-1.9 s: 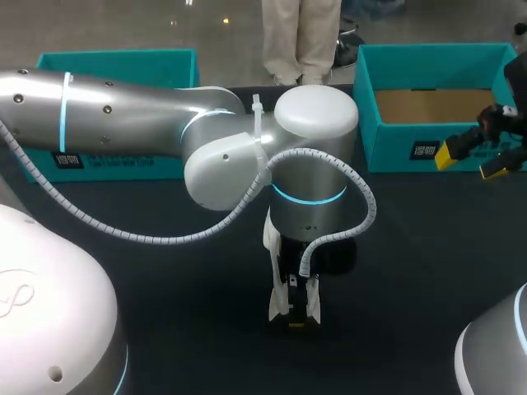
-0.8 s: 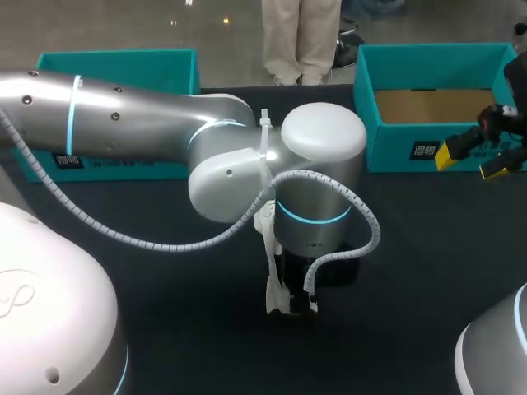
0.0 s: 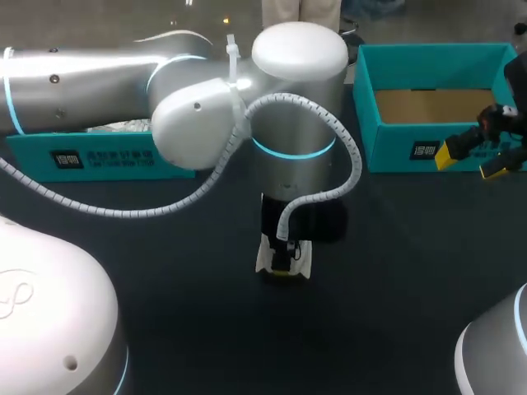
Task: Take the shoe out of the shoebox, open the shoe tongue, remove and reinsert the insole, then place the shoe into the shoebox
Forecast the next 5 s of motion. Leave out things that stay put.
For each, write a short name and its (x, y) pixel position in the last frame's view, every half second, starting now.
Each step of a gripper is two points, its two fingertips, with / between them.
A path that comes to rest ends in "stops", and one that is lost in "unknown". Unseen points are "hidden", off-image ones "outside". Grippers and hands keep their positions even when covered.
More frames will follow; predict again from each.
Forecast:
white sneaker with black logo: (287, 209) (282, 184) (278, 184) (245, 149) (212, 115) (177, 105) (172, 104) (144, 83) (111, 59) (79, 37) (69, 31)
left gripper: (281, 276)/(282, 268) (278, 249)/(279, 241) (276, 249)/(277, 242) (235, 203)/(237, 197) (195, 157)/(198, 151) (160, 136)/(163, 131) (154, 134)/(158, 128) (125, 110)/(128, 105) (88, 86)/(92, 81) (51, 64)/(55, 59) (44, 58)/(48, 53)

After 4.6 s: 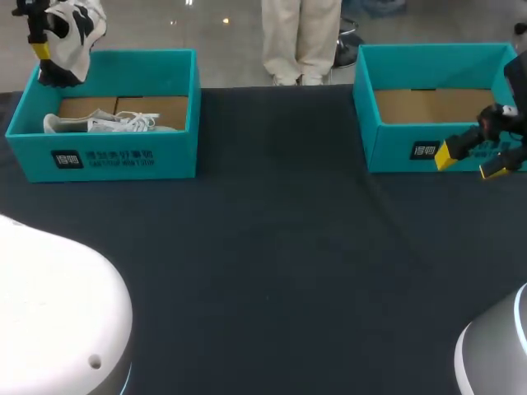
white sneaker with black logo: (72, 32) (68, 30) (63, 29) (65, 28) (82, 21) (81, 32) (83, 44) (85, 54) (90, 58) (94, 62) (100, 69)
left gripper: (44, 59)/(48, 54) (44, 58)/(48, 53) (45, 56)/(49, 51) (47, 56)/(50, 51) (40, 50)/(44, 46) (16, 54)/(21, 49) (9, 54)/(16, 50) (6, 54)/(14, 51) (13, 52)/(22, 50) (21, 50)/(29, 48) (29, 53)/(37, 52)

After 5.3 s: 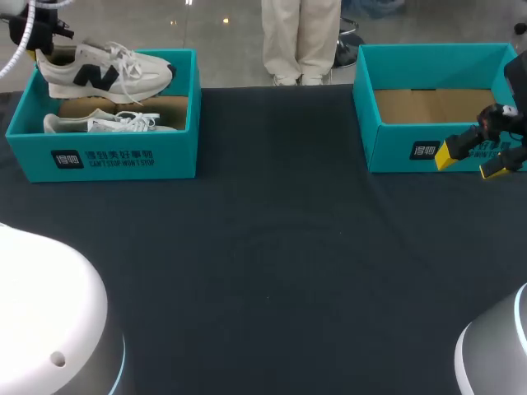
white sneaker with black logo: (105, 74) (111, 87) (116, 98) (117, 103) stops
left gripper: (35, 60)/(43, 58) (45, 75)/(52, 73) (51, 88)/(59, 86) (45, 87)/(65, 88) (30, 74)/(69, 80) (20, 63)/(63, 69) (12, 58)/(60, 65) (15, 80)/(62, 85) (17, 101)/(64, 105) (27, 117)/(70, 120) (33, 128)/(73, 131)

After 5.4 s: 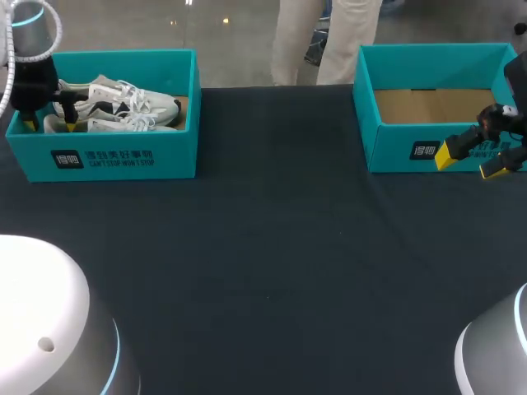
white sneaker with black logo: (113, 138) (113, 137) (109, 127) (98, 98) (93, 78) (88, 58) (114, 69) (152, 95) (193, 141) (204, 165) (207, 165)
left gripper: (35, 131)/(71, 133) (42, 130)/(50, 130) (36, 118)/(44, 118) (21, 87)/(29, 85) (12, 66)/(22, 64) (3, 44)/(16, 43) (29, 56)/(41, 55) (65, 81)/(77, 80) (102, 123)/(115, 121) (111, 146)/(125, 143) (114, 154)/(128, 151)

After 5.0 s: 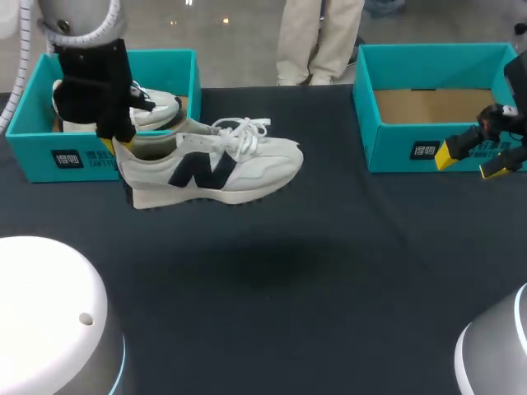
white sneaker with black logo: (207, 165) (249, 193) (255, 191) (259, 198) (269, 223) (274, 249) (275, 257) stops
left gripper: (114, 154)/(128, 151) (161, 182)/(173, 179) (166, 180)/(179, 177) (170, 186)/(184, 182) (187, 217)/(199, 212) (197, 246)/(213, 241) (188, 247)/(218, 243) (175, 240)/(221, 238) (105, 237)/(157, 220) (94, 244)/(142, 221) (85, 250)/(126, 213)

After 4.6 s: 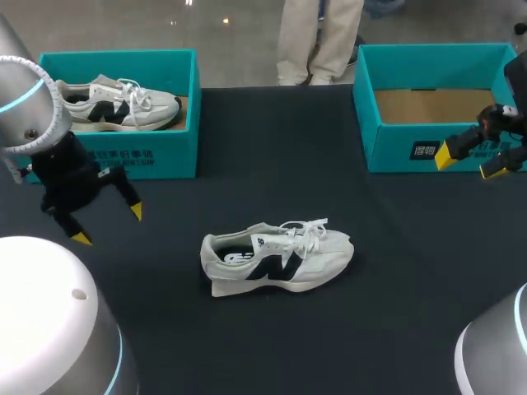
left gripper: (92, 245)/(140, 221) (83, 252)/(123, 211) (90, 264)/(115, 221) (97, 276)/(108, 230) (105, 276)/(118, 231) (110, 277)/(124, 231) (112, 277)/(124, 231) (113, 277)/(124, 231) (137, 281)/(146, 234) (175, 288)/(182, 241) (198, 293)/(201, 245)

